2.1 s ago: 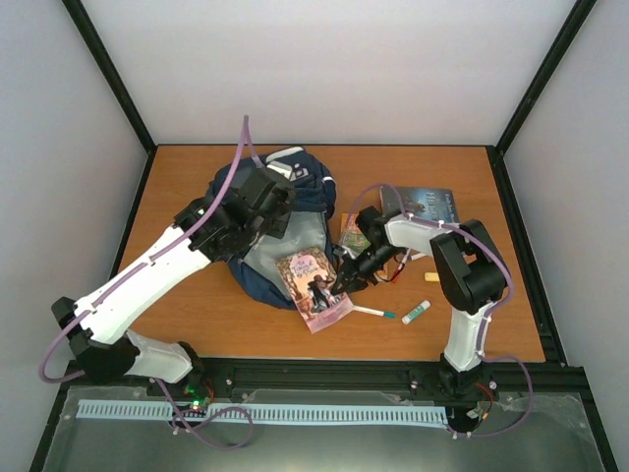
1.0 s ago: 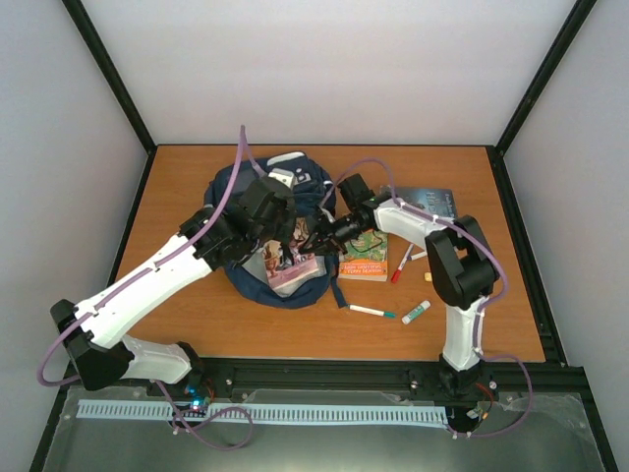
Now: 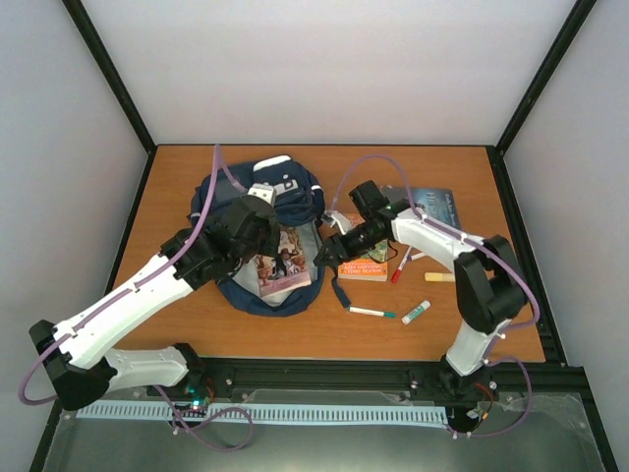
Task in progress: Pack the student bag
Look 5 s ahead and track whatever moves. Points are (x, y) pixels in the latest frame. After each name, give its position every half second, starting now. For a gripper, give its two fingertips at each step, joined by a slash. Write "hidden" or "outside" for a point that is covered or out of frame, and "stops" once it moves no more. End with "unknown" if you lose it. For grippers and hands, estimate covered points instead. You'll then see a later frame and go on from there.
pink illustrated book: (280, 260) (280, 260) (281, 260) (283, 257) (283, 253) (281, 249) (281, 246) (283, 234) (282, 226) hidden hidden
robot's left gripper: (270, 223)/(270, 223) (270, 228)/(270, 228) (276, 228)/(276, 228) (278, 227)/(278, 227) (279, 227)/(279, 227) (280, 228)/(280, 228) stops
robot's right gripper: (315, 264)/(324, 261) (328, 284)/(329, 271) (306, 300)/(304, 290) (294, 294)/(292, 282) (295, 294)/(290, 279) (289, 282)/(285, 271) (288, 270)/(287, 268) (289, 257)/(289, 256) (291, 255)/(291, 254) (279, 249)/(279, 247) (287, 253)/(285, 237)

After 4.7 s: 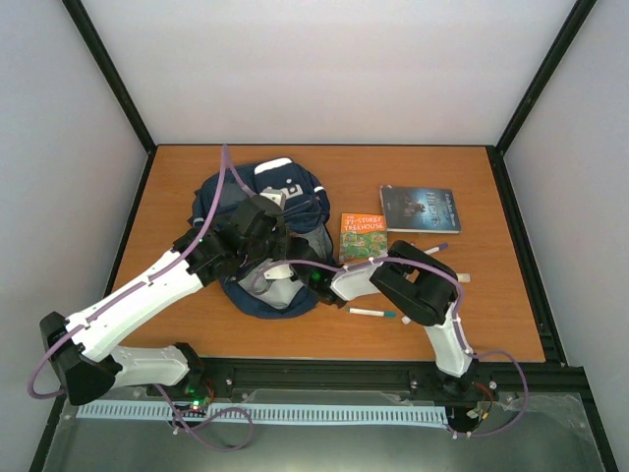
robot's left gripper: (283, 231)/(283, 231) (283, 233)/(283, 233) (282, 250)/(282, 250) (284, 277)/(287, 278) (277, 254)/(311, 262) (284, 219)/(321, 224) (300, 216)/(336, 220) (321, 244)/(352, 248) stops
robot's right gripper: (283, 251)/(280, 240) (297, 267)/(295, 248) (325, 288)/(327, 266) (358, 244)/(373, 225) (380, 231)/(410, 207) (383, 230)/(413, 206) (391, 245)/(410, 224) (403, 247)/(413, 228) (402, 239)/(410, 217) (401, 237)/(407, 216) (402, 223)/(404, 215)

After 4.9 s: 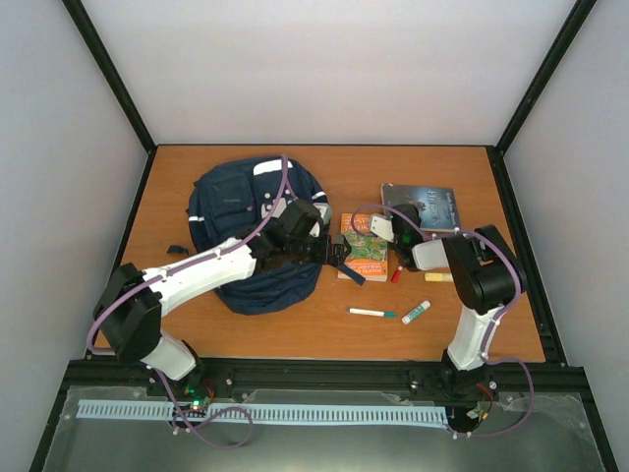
dark blue Wuthering Heights book: (421, 208) (416, 203) (393, 219) (368, 257) (369, 272) stops
white marker with green cap: (371, 312) (371, 312) (371, 312) (371, 312) hidden (376, 331) stops
robot's left gripper: (320, 247)/(351, 251) (318, 246)/(349, 250) (311, 246)/(343, 249) (303, 242)/(336, 244) (315, 254)/(346, 257) (327, 254)/(355, 259) (329, 267)/(356, 272) (335, 282)/(358, 286) (343, 294)/(357, 294) (347, 289)/(357, 289) (348, 294)/(352, 293)
robot's right gripper: (401, 229)/(405, 215) (402, 213)/(404, 207) (372, 239)/(373, 232) (361, 280)/(358, 274) (376, 320)/(367, 298) (384, 308)/(385, 281) (393, 274)/(406, 256) (398, 292)/(407, 278) stops

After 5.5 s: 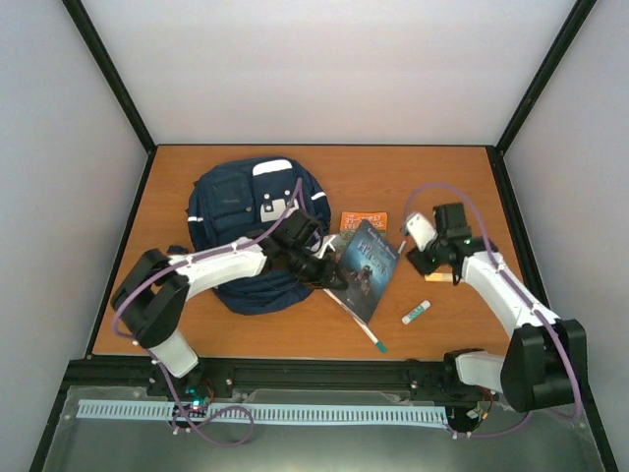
dark blue Wuthering Heights book: (363, 270) (338, 221) (316, 202) (319, 194) (332, 186) (335, 185) (345, 194) (380, 207) (382, 226) stops
robot's left gripper: (342, 287)/(346, 286) (321, 250)/(326, 250) (303, 239)/(308, 239) (306, 227)/(310, 227) (322, 221)/(325, 220) (326, 215)/(330, 214) (315, 226)/(332, 223) (283, 240)/(308, 241) (280, 260)/(297, 270) (285, 281)/(296, 293) (282, 282)/(291, 293)
robot's right gripper: (410, 259)/(427, 244) (403, 204)/(433, 191) (372, 219)/(383, 214) (361, 214)/(366, 215) (349, 211)/(349, 213) (351, 207)/(352, 209) (360, 211)/(361, 213) (396, 231)/(399, 232) (397, 246)/(400, 246) stops

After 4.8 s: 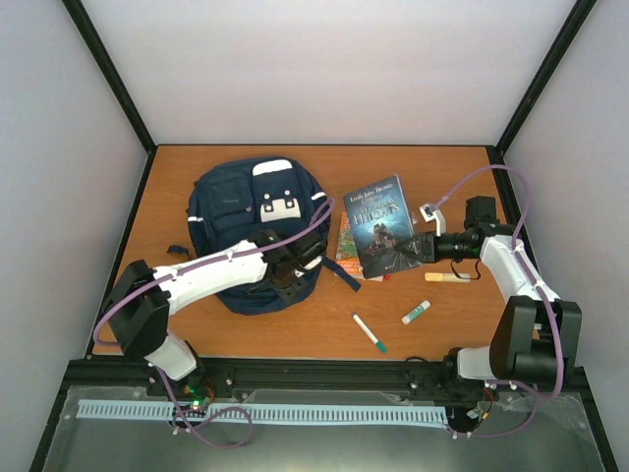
navy backpack: (259, 234) (259, 234) (259, 233) (259, 232) (259, 231) (259, 232) (259, 232) (260, 230) (263, 222) (264, 216) (265, 216)
dark blue Wuthering Heights book: (382, 226) (382, 226) (382, 227) (382, 227) (382, 227) (382, 227) (382, 227) (383, 227) (383, 220) (368, 247) (346, 268)
robot's left gripper: (281, 280)/(292, 292) (281, 284)/(290, 294) (289, 282)/(294, 288) (306, 273)/(306, 273) (291, 278)/(298, 285) (283, 276)/(293, 286) (275, 280)/(283, 289) (278, 277)/(278, 277) (289, 235)/(289, 235) (292, 209)/(292, 209) (289, 207)/(289, 207)
robot's right gripper: (397, 247)/(400, 246) (396, 247)/(399, 246) (396, 247)/(399, 247) (396, 247)/(399, 247) (396, 247)/(399, 247) (396, 247)/(399, 247) (397, 248)/(400, 247) (397, 248)/(400, 247) (395, 236)/(398, 237) (385, 256)/(387, 260) (360, 276)/(362, 280)

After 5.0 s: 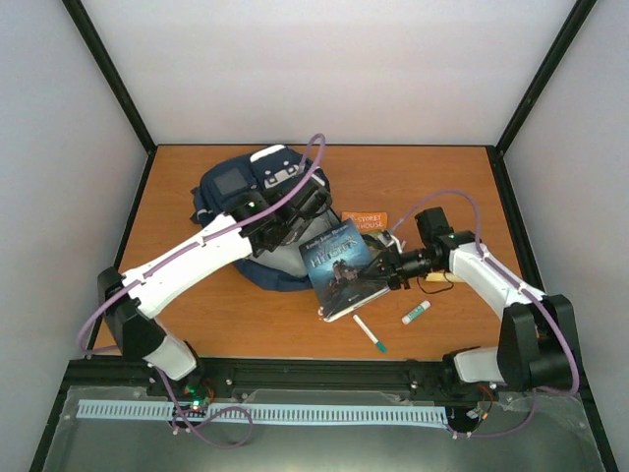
navy backpack: (265, 216) (268, 222) (267, 223) (266, 225) (266, 227) (267, 228) (267, 229) stops
dark blue Wuthering Heights book: (344, 269) (332, 274) (325, 266) (311, 262) (299, 269) (297, 260) (294, 251) (292, 245) stops
robot's left gripper: (287, 206)/(287, 206) (283, 206)/(283, 206) (282, 207)/(282, 207) (284, 211)/(284, 211) (283, 215)/(283, 215) (280, 217)/(280, 217) (281, 221)/(281, 221) (281, 222)/(281, 222) (281, 223)/(281, 223) (276, 229)/(276, 229) (275, 230)/(275, 230)
robot's right gripper: (358, 276)/(361, 280) (346, 278)/(349, 281) (338, 267)/(341, 270) (327, 261)/(329, 265) (312, 266)/(315, 270) (306, 256)/(308, 259) (300, 251)/(303, 254) (298, 248)/(307, 255) (307, 251)/(321, 255) (317, 250)/(327, 243) (329, 274)/(331, 262)

